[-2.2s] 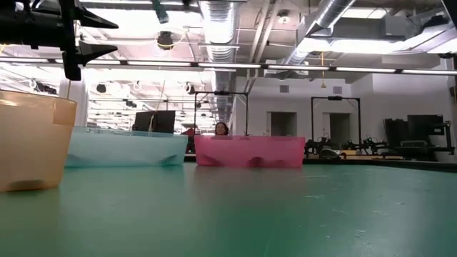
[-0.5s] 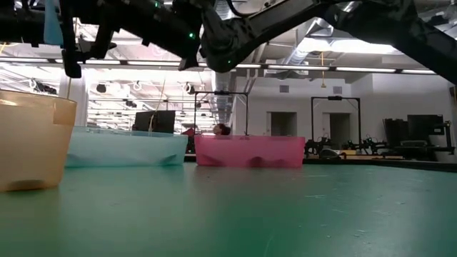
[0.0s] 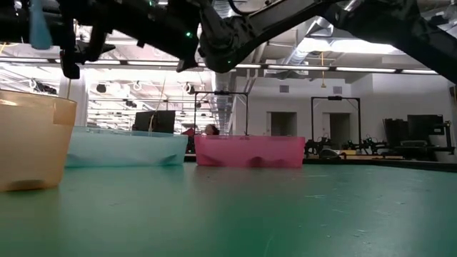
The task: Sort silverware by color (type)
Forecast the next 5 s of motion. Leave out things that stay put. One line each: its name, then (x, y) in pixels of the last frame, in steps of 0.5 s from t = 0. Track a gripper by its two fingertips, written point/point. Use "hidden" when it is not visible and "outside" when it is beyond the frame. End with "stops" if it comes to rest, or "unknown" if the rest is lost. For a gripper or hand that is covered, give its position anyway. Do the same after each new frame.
light blue plastic utensil: (38, 15) (13, 33) (23, 71) hidden hidden hidden hidden hidden hidden hidden hidden
robot's left gripper: (116, 46)/(117, 27) (116, 45)/(117, 27) (115, 44)/(117, 25) (115, 44)/(117, 25) (115, 43)/(117, 25) (115, 33)/(115, 15) (117, 25)/(114, 5) (117, 24)/(114, 4) (118, 29)/(116, 10) (123, 47)/(122, 32) (127, 63)/(126, 49)
robot's right gripper: outside outside (17, 2)/(13, 21) outside/(5, 31) (88, 6)/(75, 28) outside outside outside outside outside (364, 26)/(354, 38)

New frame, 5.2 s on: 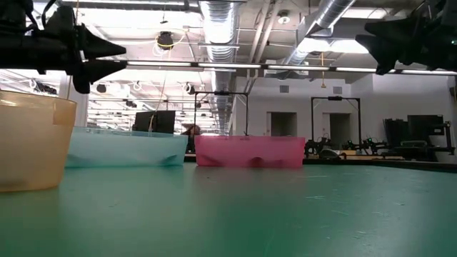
robot's left gripper: (126, 65)/(126, 52) (126, 77)/(128, 65) stops
robot's right gripper: (363, 28)/(353, 40) (358, 42)/(350, 55) (356, 66)/(349, 79) stops

